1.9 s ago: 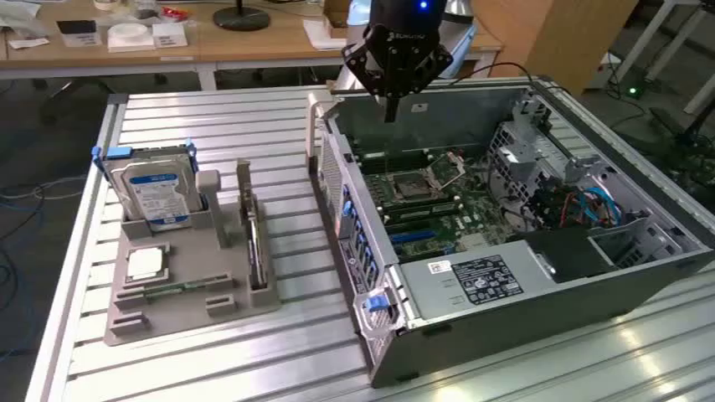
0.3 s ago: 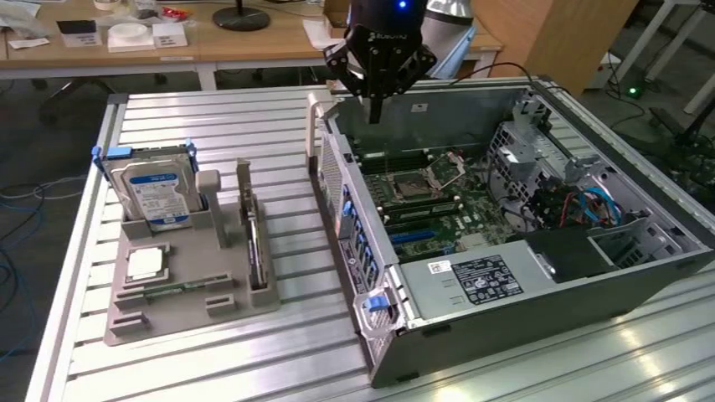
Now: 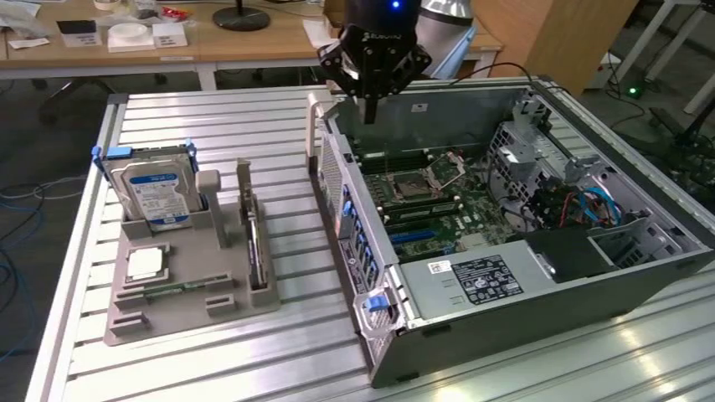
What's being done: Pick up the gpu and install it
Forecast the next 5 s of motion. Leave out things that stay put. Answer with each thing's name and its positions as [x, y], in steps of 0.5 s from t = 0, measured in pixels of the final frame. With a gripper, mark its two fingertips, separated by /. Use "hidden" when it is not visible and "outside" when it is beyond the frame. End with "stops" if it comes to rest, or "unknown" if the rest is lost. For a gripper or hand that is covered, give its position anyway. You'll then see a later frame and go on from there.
black two-finger gripper: [366, 123]/[372, 123] [359, 124]/[365, 124] [352, 125]/[357, 125] [344, 125]/[349, 125] [335, 126]/[341, 126] [324, 128]/[330, 128] [313, 129]/[319, 129] [302, 130]/[308, 130] [290, 132]/[297, 132] [281, 134]/[288, 133] [273, 136]/[279, 135]

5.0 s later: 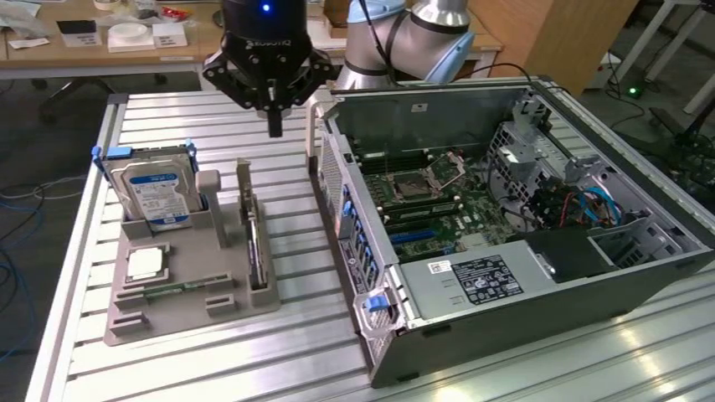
black two-finger gripper: [273, 136]/[279, 135] [267, 137]/[274, 137] [261, 139]/[267, 139] [251, 141]/[258, 140] [238, 143]/[245, 142] [227, 145]/[234, 144] [223, 146]/[231, 145] [221, 146]/[229, 145] [220, 146]/[231, 145] [214, 146]/[236, 144] [205, 147]/[245, 142]

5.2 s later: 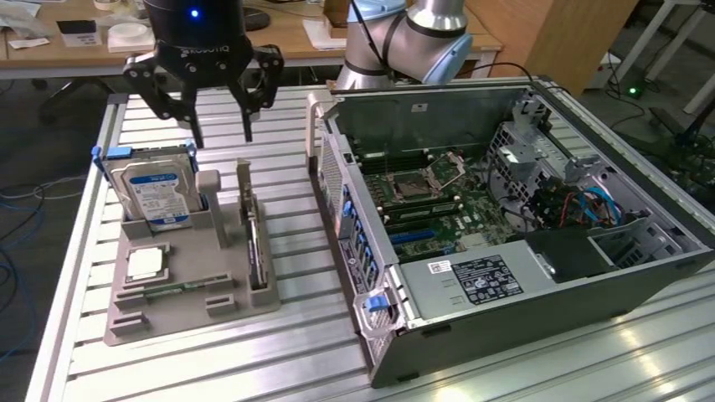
black two-finger gripper: [201, 147]/[249, 141] [200, 150]/[251, 143] [199, 152]/[252, 146] [198, 154]/[254, 148] [200, 161]/[255, 155] [201, 167]/[256, 161] [203, 174]/[257, 167] [205, 180]/[258, 173] [206, 186]/[259, 180] [208, 193]/[260, 186] [209, 199]/[262, 192]

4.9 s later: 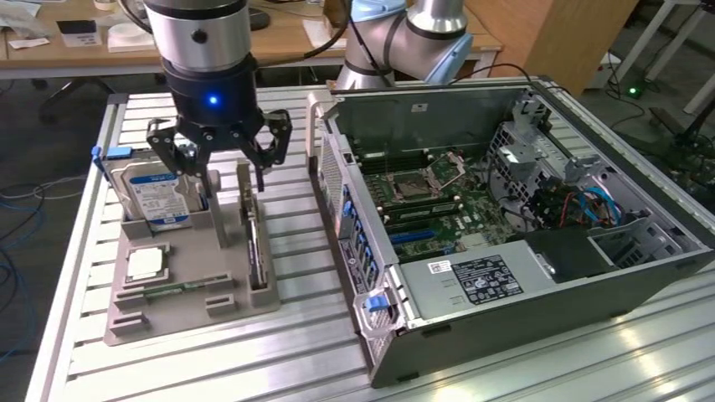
black two-finger gripper: [209, 198]/[261, 191] [211, 203]/[262, 195] [213, 207]/[263, 199] [213, 211]/[264, 203] [214, 214]/[264, 206] [215, 218]/[265, 210] [217, 221]/[266, 213] [218, 225]/[267, 217] [220, 228]/[268, 220] [221, 232]/[269, 224] [222, 236]/[270, 228]

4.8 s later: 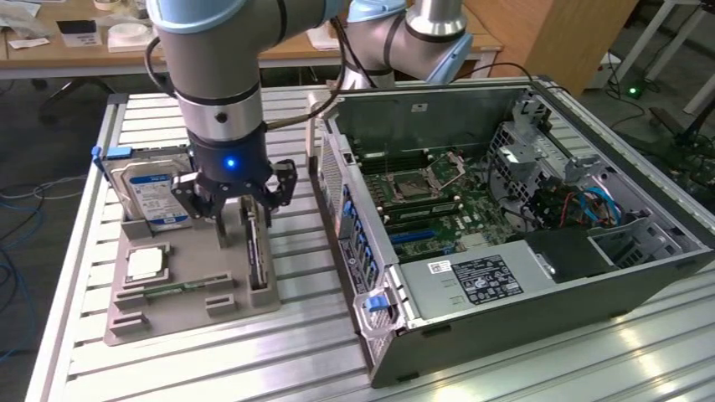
black two-finger gripper: [221, 234]/[269, 227] [223, 238]/[270, 230] [224, 241]/[270, 234] [225, 244]/[271, 237] [226, 247]/[271, 240] [227, 250]/[272, 243] [228, 252]/[272, 245] [230, 253]/[272, 247] stops

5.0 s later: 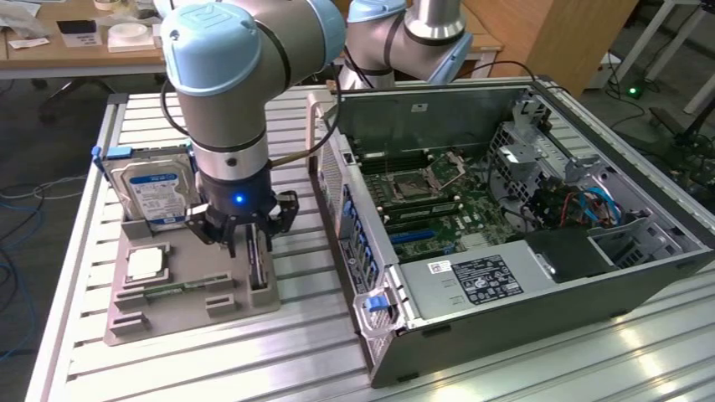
black two-finger gripper: [234, 256]/[270, 250] [236, 256]/[269, 251] [238, 257]/[268, 251] [241, 256]/[267, 252] [244, 255]/[266, 252] [247, 255]/[265, 252] [247, 255]/[265, 252] [247, 254]/[265, 252] [247, 253]/[265, 251] [246, 248]/[264, 246] [245, 242]/[263, 240]

